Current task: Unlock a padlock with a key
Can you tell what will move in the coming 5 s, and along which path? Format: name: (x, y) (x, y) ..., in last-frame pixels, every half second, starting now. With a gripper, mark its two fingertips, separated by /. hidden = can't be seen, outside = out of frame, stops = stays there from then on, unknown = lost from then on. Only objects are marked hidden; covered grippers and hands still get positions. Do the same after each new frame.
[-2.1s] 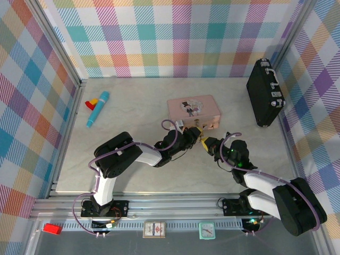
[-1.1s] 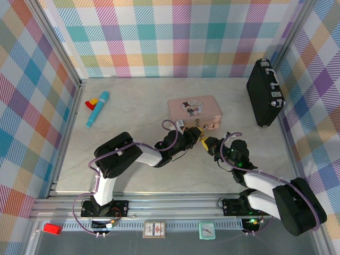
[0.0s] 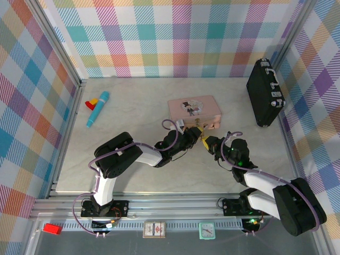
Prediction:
pink tin box: (195, 114) (195, 114) (195, 113) (194, 115) (194, 117) (193, 118) (192, 118) (192, 117) (191, 117) (190, 117) (188, 118)
brass padlock: (202, 134) (202, 134) (202, 133) (199, 138) (196, 142) (195, 143) (193, 143) (191, 142) (190, 142) (187, 142) (182, 142)
small key: (202, 138) (203, 138) (203, 137) (200, 143) (198, 146) (196, 147) (193, 148) (191, 148) (190, 147) (187, 147) (181, 148)
robot's left gripper: (203, 130)/(203, 129) (203, 131)/(204, 130) (203, 130)/(204, 129) (201, 134)/(203, 133) (198, 139)/(199, 138) (196, 139)/(197, 138) (195, 139)/(196, 138) (194, 138)/(195, 137) (193, 137)/(195, 136) (191, 138)/(192, 138) (184, 142)/(186, 141)
robot's right gripper: (206, 137)/(206, 137) (206, 135)/(206, 136) (206, 135)/(206, 135) (205, 135)/(208, 142) (204, 139)/(212, 142) (197, 148)/(205, 145) (194, 147)/(200, 143) (194, 143)/(198, 141) (195, 141)/(196, 140) (192, 144)/(197, 145) (199, 141)/(207, 144)

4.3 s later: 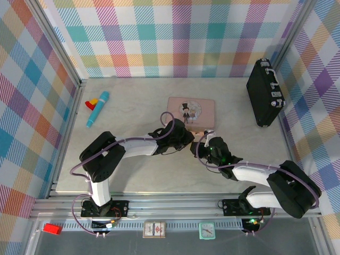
brass padlock: (189, 141) (184, 142) (179, 143) (175, 143) (175, 143) (175, 143) (179, 139) stops
small key: (189, 147) (183, 147) (177, 148) (172, 149) (172, 149) (172, 149) (176, 143) stops
robot's left gripper: (193, 137)/(194, 136) (186, 141)/(188, 141) (178, 142)/(180, 142) (173, 140)/(178, 142) (164, 130)/(174, 132) (154, 108)/(166, 108) (164, 115)/(174, 115) stops
robot's right gripper: (193, 142)/(196, 142) (196, 142)/(203, 145) (200, 143)/(208, 145) (200, 143)/(208, 146) (199, 143)/(207, 146) (187, 143)/(194, 146) (194, 129)/(201, 132) (194, 131)/(199, 135) (193, 129)/(196, 132) (191, 130)/(194, 132) (184, 131)/(187, 132)

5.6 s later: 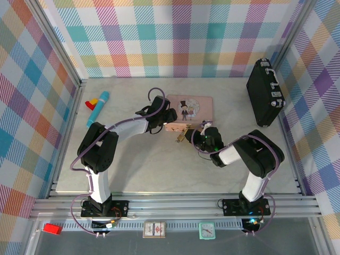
brass padlock: (182, 137) (182, 137) (182, 136) (182, 136) (182, 136) (183, 135) (183, 134) (184, 135) (188, 134) (189, 132) hidden
small key: (178, 141) (178, 141) (178, 140) (178, 140) (179, 140) (179, 140) (180, 139) (181, 139) (185, 138) (185, 135) hidden
robot's left gripper: (165, 116)/(175, 114) (166, 117)/(175, 114) (166, 117)/(175, 114) (165, 117)/(175, 115) (165, 118)/(174, 115) (165, 120)/(174, 117) (166, 121)/(175, 118) (166, 121)/(175, 118) (169, 123)/(178, 119) (172, 124)/(180, 121) (172, 124)/(181, 120)
robot's right gripper: (188, 130)/(190, 132) (189, 130)/(192, 131) (193, 136)/(196, 138) (191, 134)/(194, 136) (189, 132)/(192, 134) (188, 131)/(191, 133) (187, 130)/(189, 131) (190, 130)/(190, 131) (194, 130)/(194, 130) (199, 125)/(199, 125) (207, 122)/(207, 123)

